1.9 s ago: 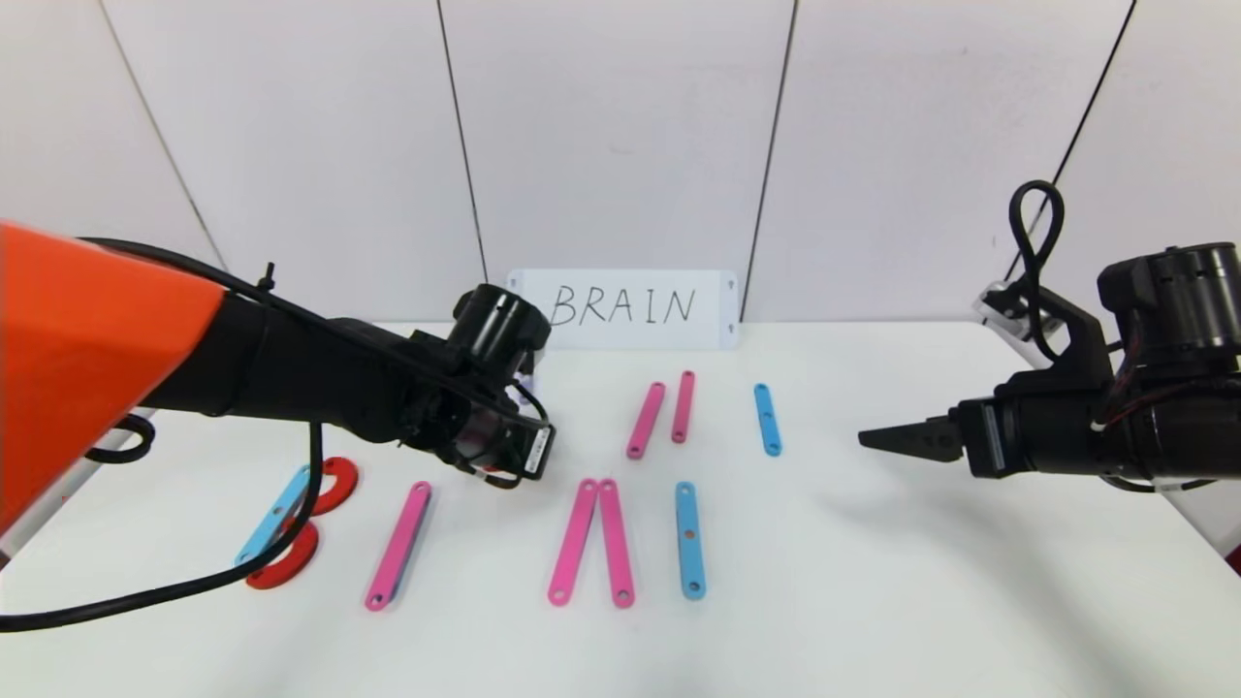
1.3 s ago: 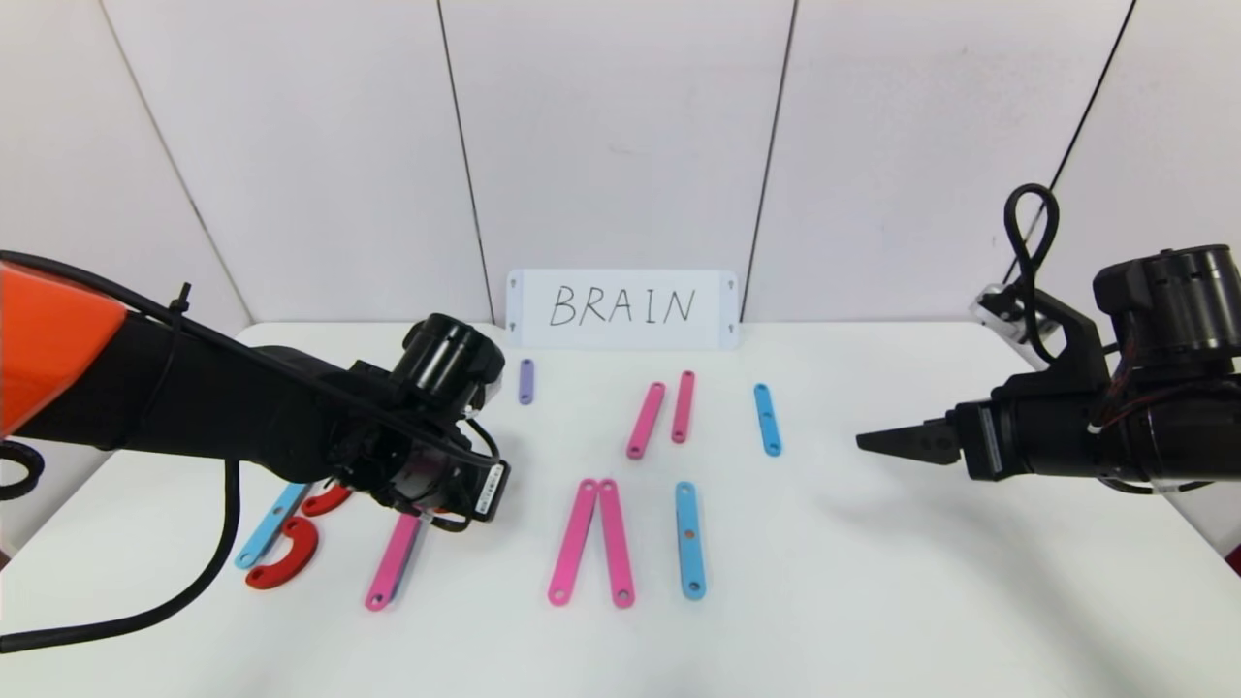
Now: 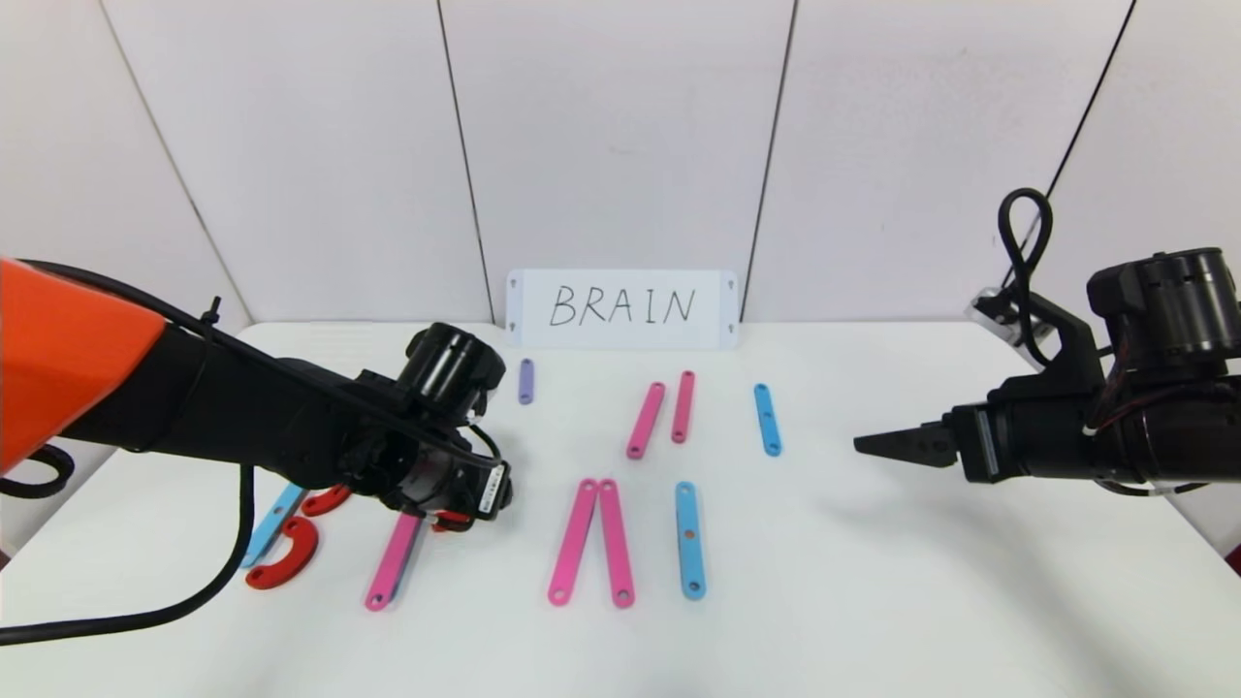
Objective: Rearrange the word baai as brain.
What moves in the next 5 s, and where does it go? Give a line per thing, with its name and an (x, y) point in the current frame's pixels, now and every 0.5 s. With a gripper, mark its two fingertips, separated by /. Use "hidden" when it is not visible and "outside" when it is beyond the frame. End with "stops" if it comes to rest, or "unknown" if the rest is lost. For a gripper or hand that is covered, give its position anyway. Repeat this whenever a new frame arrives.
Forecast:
robot's left gripper: (439, 478)/(503, 494) (441, 417)/(524, 432) (471, 366)/(546, 371) (489, 372)/(558, 372) (505, 377)/(545, 377) (521, 380)/(530, 380) (512, 368)/(522, 367) (490, 369)/(501, 367) (441, 429)/(454, 426) (441, 487)/(455, 482) (440, 540)/(453, 533)

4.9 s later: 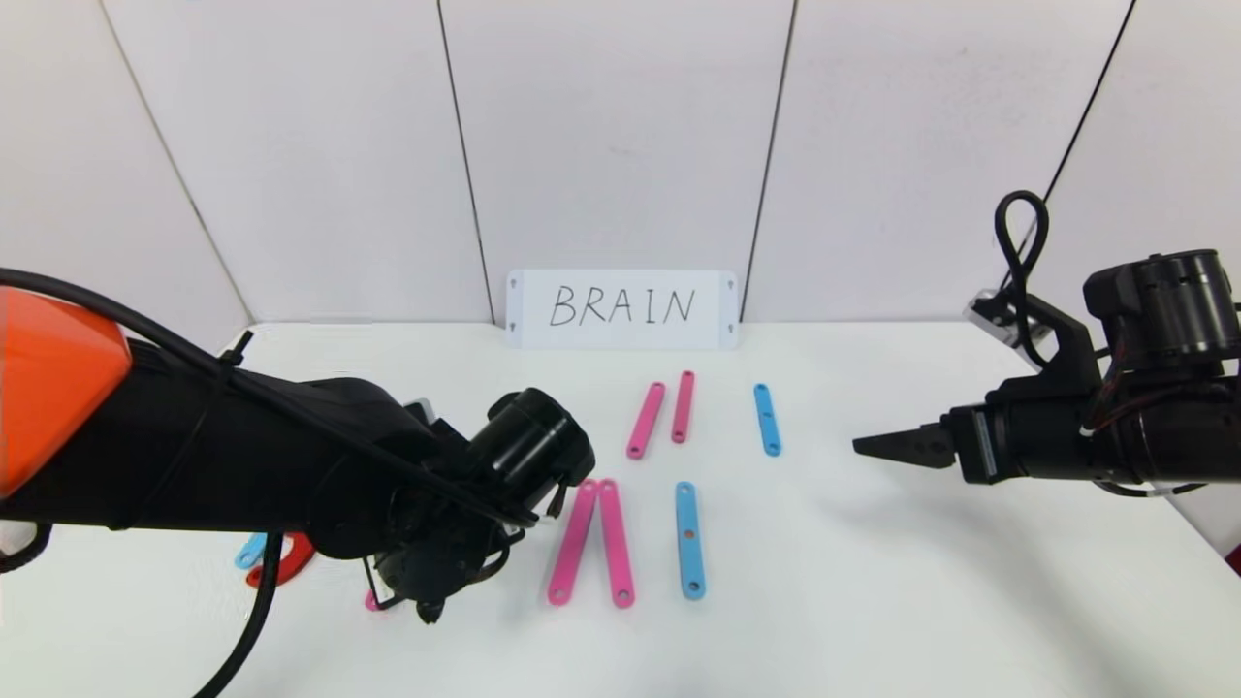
robot's left gripper: (441, 535)/(455, 529) (437, 553)/(451, 547) (436, 561)/(450, 554) (418, 567)/(456, 550) (390, 575)/(488, 532) (384, 556)/(489, 516) (411, 468)/(516, 453) (406, 365)/(492, 352) (324, 329)/(409, 337) (305, 302)/(393, 308) (315, 310)/(402, 319)
robot's right gripper: (869, 442)/(933, 430) (869, 442)/(932, 430) (868, 443)/(931, 432) (868, 444)/(931, 432) (867, 445)/(930, 433) (867, 444)/(931, 433) (868, 445)/(931, 433) (863, 434)/(926, 421) (850, 435)/(914, 420) (781, 400)/(861, 384) (679, 380)/(756, 366)

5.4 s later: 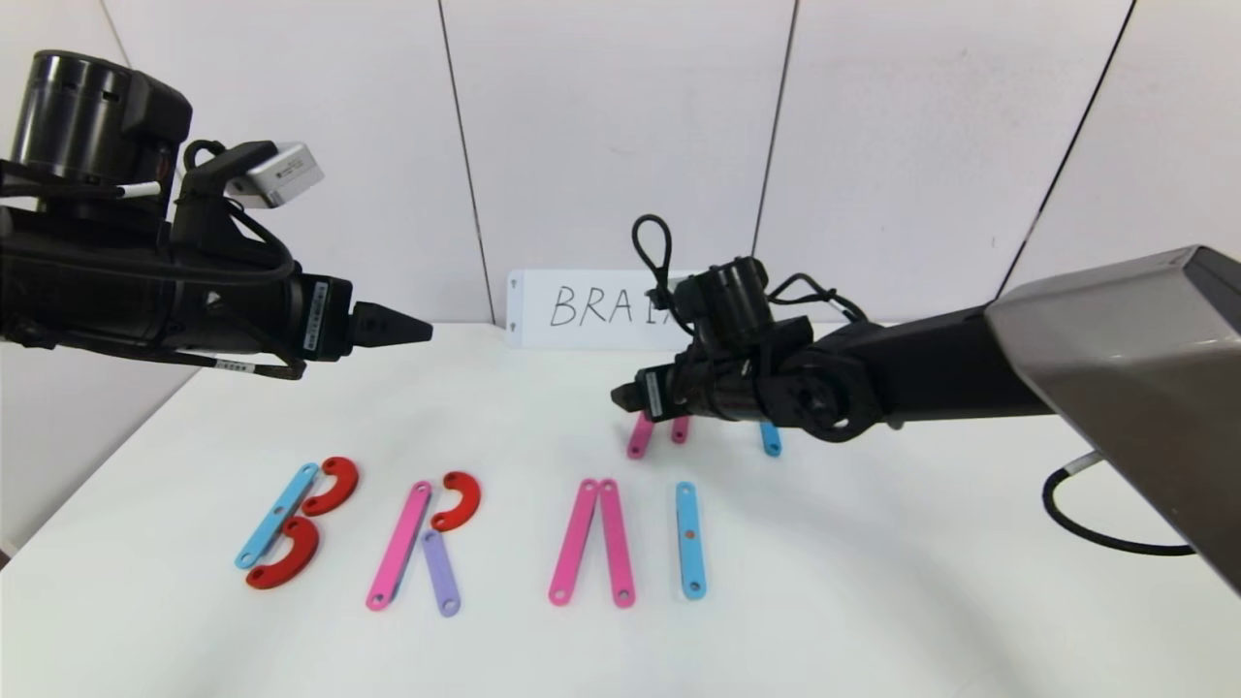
pink strip: (646, 421) (646, 421) (647, 419) (649, 418) (655, 409) (666, 395) (712, 427) (770, 493) (775, 520) (773, 531) (772, 532)
robot's left gripper: (334, 319)/(420, 330) (331, 315)/(418, 326) (330, 314)/(417, 326) (329, 313)/(416, 325) (329, 313)/(416, 325) (326, 309)/(414, 319) (315, 302)/(401, 308) (317, 305)/(403, 311) (319, 308)/(405, 315) stops
robot's right gripper: (623, 391)/(696, 377) (602, 412)/(674, 397) (603, 423)/(675, 410) (614, 426)/(666, 417) (635, 424)/(646, 422) (647, 394)/(658, 393) (720, 417)/(733, 417) (771, 496)/(785, 497) (773, 521)/(787, 522) (772, 528)/(787, 529) (752, 526)/(813, 531)

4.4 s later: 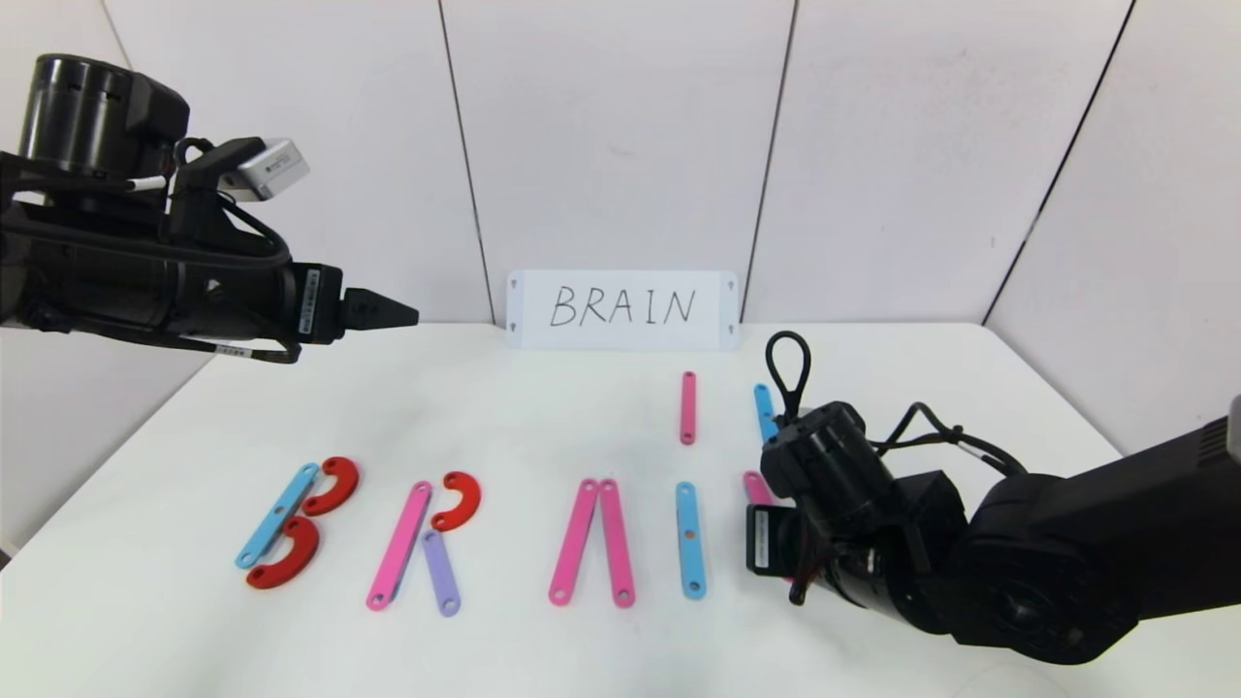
blue strip: (768, 419) (768, 419) (768, 419) (768, 419) (768, 419) (768, 419) (771, 420) (775, 424) (787, 436) (820, 474) (828, 502)
robot's right gripper: (772, 527)/(786, 528) (759, 527)/(805, 531) (746, 494)/(839, 507) (761, 433)/(846, 438) (751, 408)/(828, 409) (750, 413)/(813, 414) (773, 416)/(786, 417) (774, 417)/(785, 418) (783, 421)/(793, 420) (821, 465)/(830, 460) (832, 501)/(840, 495)

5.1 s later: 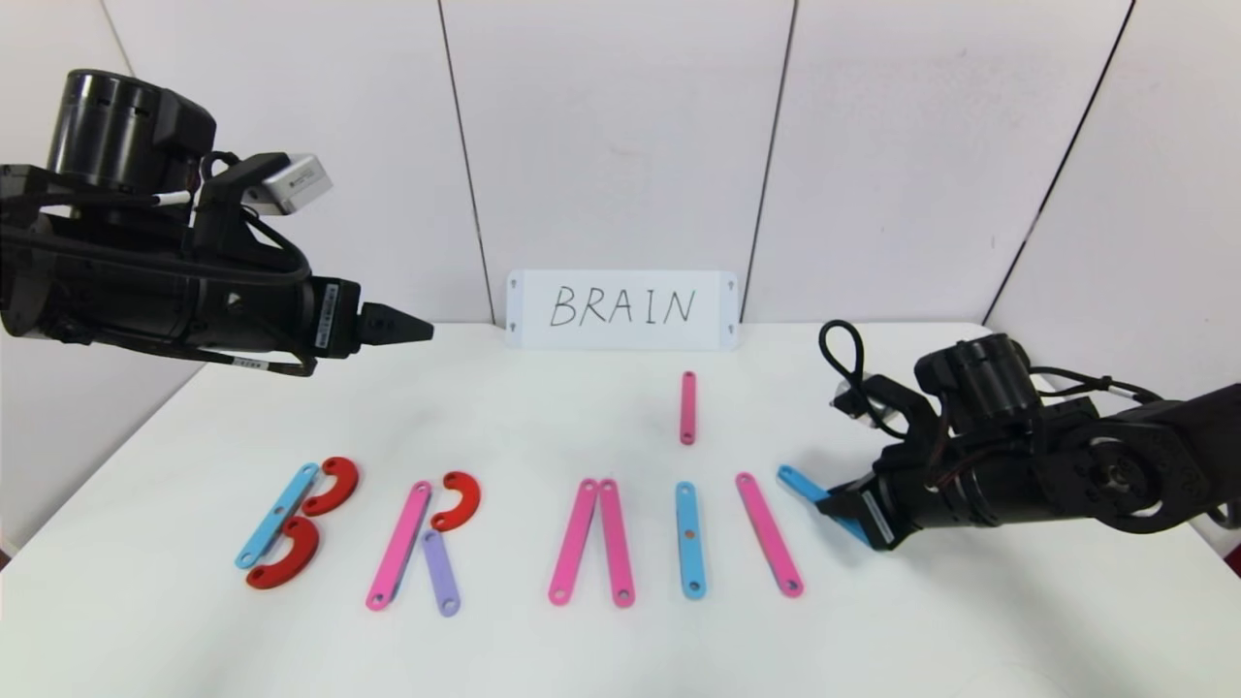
pink strip: (688, 407) (688, 407) (688, 407) (688, 407) (688, 407) (688, 407) (688, 407) (688, 407) (687, 406) (691, 397) (748, 416)
robot's right gripper: (829, 502)/(837, 496) (815, 505)/(822, 500) (809, 506)/(820, 498) (790, 509)/(837, 477) (732, 427)/(801, 407) (683, 396)/(754, 387) (670, 407)/(736, 398) (685, 407)/(708, 404) (691, 408)/(700, 406) (695, 400)/(704, 399) (737, 389)/(747, 388)

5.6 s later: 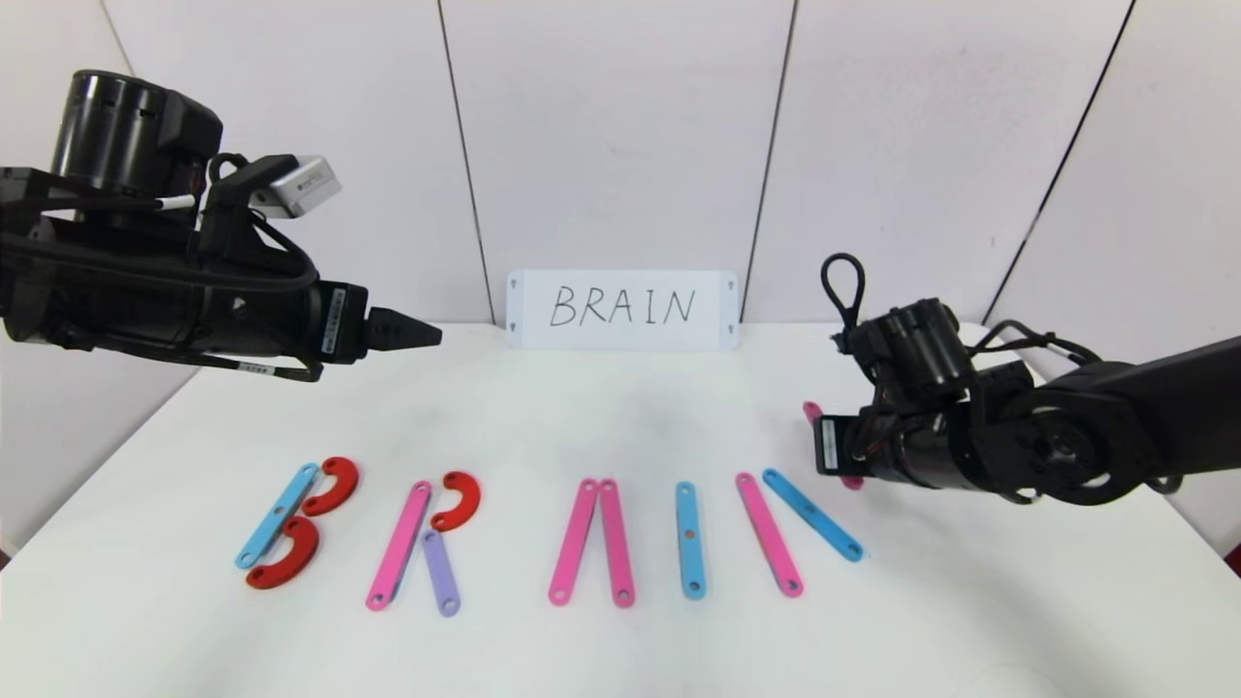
pink strip: (832, 446) (855, 491) (857, 504) stops
robot's left gripper: (346, 324)/(430, 336) (346, 324)/(430, 336) (346, 324)/(430, 336) (346, 326)/(430, 337) (347, 326)/(431, 338) (347, 326)/(430, 337) (347, 326)/(431, 338) (347, 327)/(431, 339) (347, 326)/(431, 338) (331, 330)/(418, 342) (225, 403)/(325, 428)
robot's right gripper: (836, 443)/(847, 443) (858, 489)/(870, 490) (860, 503)/(872, 503) (838, 502)/(890, 504) (792, 481)/(884, 481) (753, 490)/(842, 479) (756, 498)/(843, 484) (760, 492)/(848, 479) (769, 474)/(859, 465) (807, 443)/(901, 442) (904, 475)/(1013, 467)

